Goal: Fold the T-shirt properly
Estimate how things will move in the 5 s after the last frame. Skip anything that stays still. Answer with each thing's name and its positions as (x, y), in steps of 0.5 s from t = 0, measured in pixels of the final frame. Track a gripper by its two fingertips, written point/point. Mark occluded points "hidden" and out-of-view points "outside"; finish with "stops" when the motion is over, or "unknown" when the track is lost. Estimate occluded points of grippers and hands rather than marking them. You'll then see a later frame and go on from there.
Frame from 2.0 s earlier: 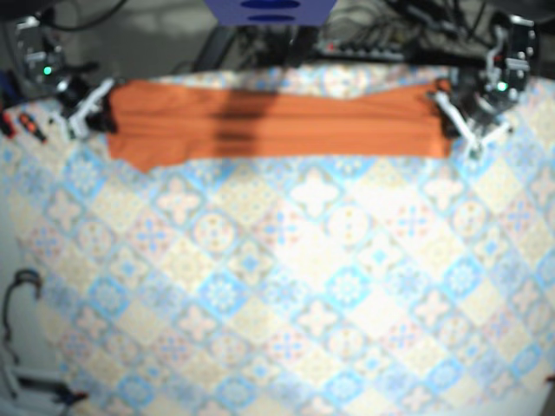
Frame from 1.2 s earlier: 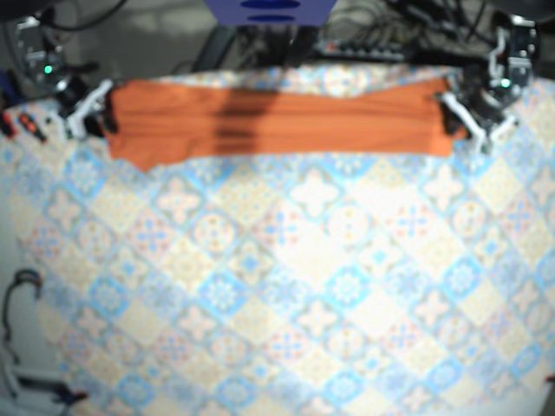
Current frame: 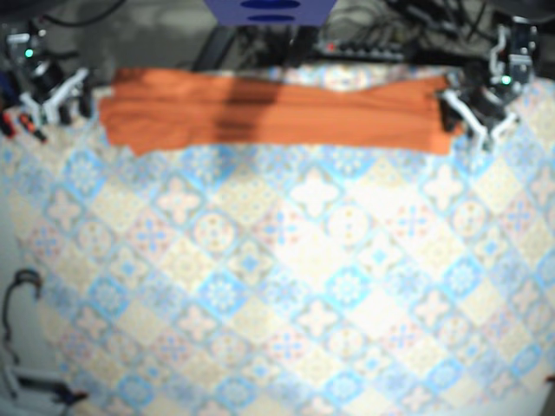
orange T-shirt: (272, 112) (289, 109) (296, 108) (296, 108) (296, 108) (296, 108) (296, 108) (296, 108) (293, 108) (290, 107) (284, 109)
robot's left gripper: (463, 123)/(444, 117) (482, 114)/(462, 109) (486, 112)/(464, 106) (493, 118)/(454, 108) (471, 108)/(436, 109) (472, 104)/(441, 110) (466, 105)/(447, 110) (460, 106)/(440, 109) (459, 106)/(440, 109) (445, 103)/(443, 103) (434, 109)/(432, 109)
robot's right gripper: (92, 107)/(76, 112) (74, 116)/(57, 122) (80, 111)/(62, 116) (81, 113)/(64, 118) (84, 115)/(66, 120) (84, 114)/(66, 119) (88, 112)/(70, 117) (88, 109)/(71, 114) (89, 110)/(71, 116) (89, 110)/(71, 116) (78, 119)/(60, 123)

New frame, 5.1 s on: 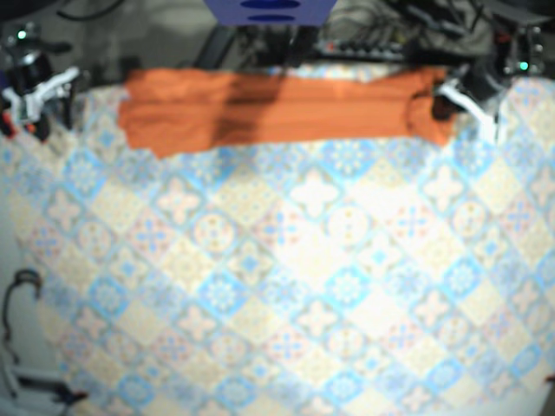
orange T-shirt: (282, 109) (277, 111) (258, 112) (252, 112) (246, 112) (241, 112) (234, 111) (230, 110) (226, 110) (224, 109) (221, 107)
robot's left gripper: (432, 111)/(429, 111) (419, 125)/(416, 125) (373, 137)/(370, 136) (330, 131)/(327, 130) (309, 124)/(306, 122) (298, 135)/(295, 133) (270, 128)/(267, 126) (263, 126)/(261, 125) (249, 125)/(246, 123) (244, 111)/(242, 109) (251, 120)/(242, 109)
robot's right gripper: (77, 119)/(59, 123) (67, 118)/(48, 122) (61, 108)/(43, 111) (65, 104)/(46, 107) (66, 100)/(47, 103) (66, 100)/(47, 102) (68, 98)/(50, 100) stops

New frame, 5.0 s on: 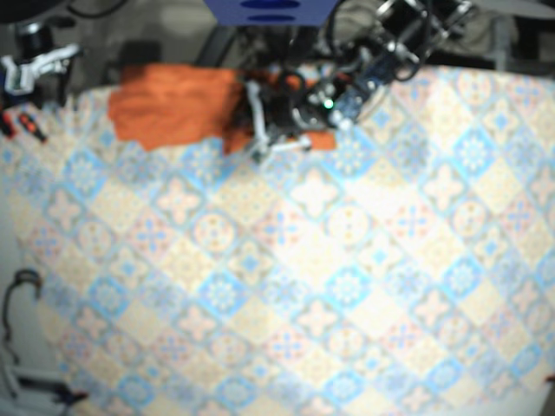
robot's left gripper: (251, 120)/(242, 109) (250, 133)/(228, 105) (268, 159)/(244, 130) (292, 146)/(272, 126) (282, 125)/(282, 125) (289, 123)/(289, 123) (293, 123)/(293, 123) stops
robot's right gripper: (70, 96)/(51, 98) (70, 96)/(51, 98) (71, 96)/(52, 98) (71, 96)/(52, 98) (93, 87)/(74, 91) (94, 88)/(74, 92) (127, 77)/(107, 83) (138, 93)/(109, 98) (123, 121)/(101, 116) (113, 111)/(99, 101) (130, 93)/(114, 86)

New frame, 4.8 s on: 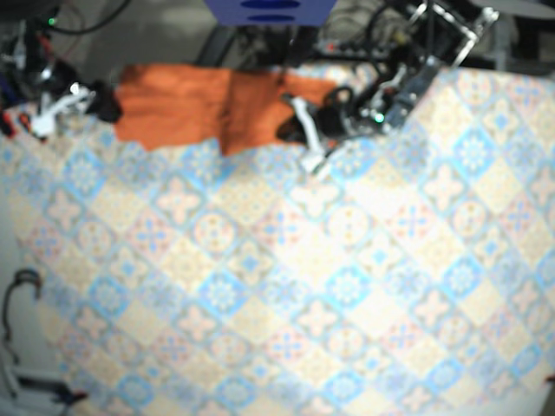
orange T-shirt: (221, 107) (221, 107) (222, 107) (223, 106) (225, 110) (231, 111) (244, 108) (257, 108) (252, 110) (248, 111) (245, 110)
robot's right gripper: (124, 106)/(109, 98) (135, 91)/(118, 85) (156, 88)/(138, 85) (158, 78)/(155, 78) (157, 93)/(154, 93) (158, 100)/(155, 101) (198, 77)/(194, 79) (222, 79)/(218, 82) (204, 110)/(201, 112) (206, 114)/(202, 116) (185, 115)/(181, 117)

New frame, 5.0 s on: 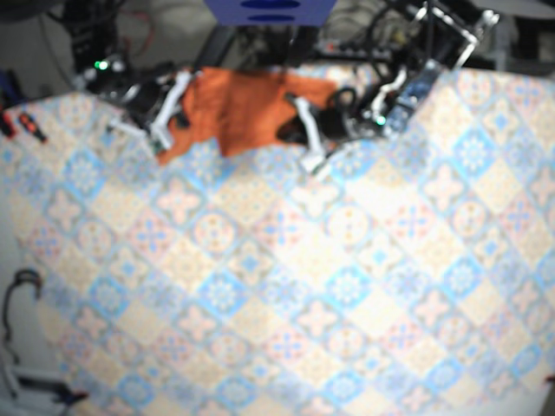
orange T-shirt: (245, 110) (249, 109) (248, 111) (240, 113) (240, 116) (249, 115) (257, 115) (263, 114) (267, 113) (270, 111) (272, 110)
robot's right gripper: (185, 115)/(181, 117) (197, 105)/(194, 106) (191, 110)/(188, 112) (176, 121)/(173, 122) (172, 127)/(165, 129) (197, 125)/(190, 128) (241, 112)/(234, 117) (261, 112)/(255, 118) (276, 122)/(270, 128) (296, 117)/(291, 124) (294, 120)/(290, 127)

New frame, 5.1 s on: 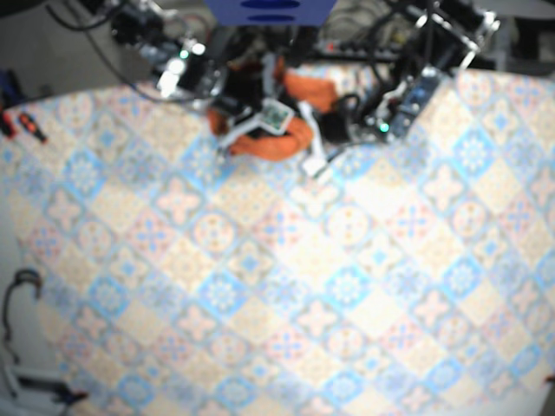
orange T-shirt: (272, 110) (277, 112) (278, 112) (287, 122) (296, 132) (301, 139) (301, 140) (304, 140) (309, 138) (314, 137) (314, 136)
robot's left gripper: (301, 126)/(301, 126) (302, 127)/(302, 127) (309, 134)/(309, 134) (348, 156)/(348, 156) (343, 155)/(343, 155) (343, 156)/(342, 156) (343, 155)/(342, 155) (343, 156)/(341, 155) (356, 158)/(336, 147) (365, 152)/(344, 140) (369, 165)/(347, 152)
robot's right gripper: (294, 120)/(290, 127) (306, 121)/(302, 128) (307, 120)/(303, 128) (306, 121)/(302, 128) (330, 127)/(327, 135) (346, 128)/(342, 136) (347, 130)/(344, 137) (353, 124)/(345, 142) (356, 121)/(343, 149) stops

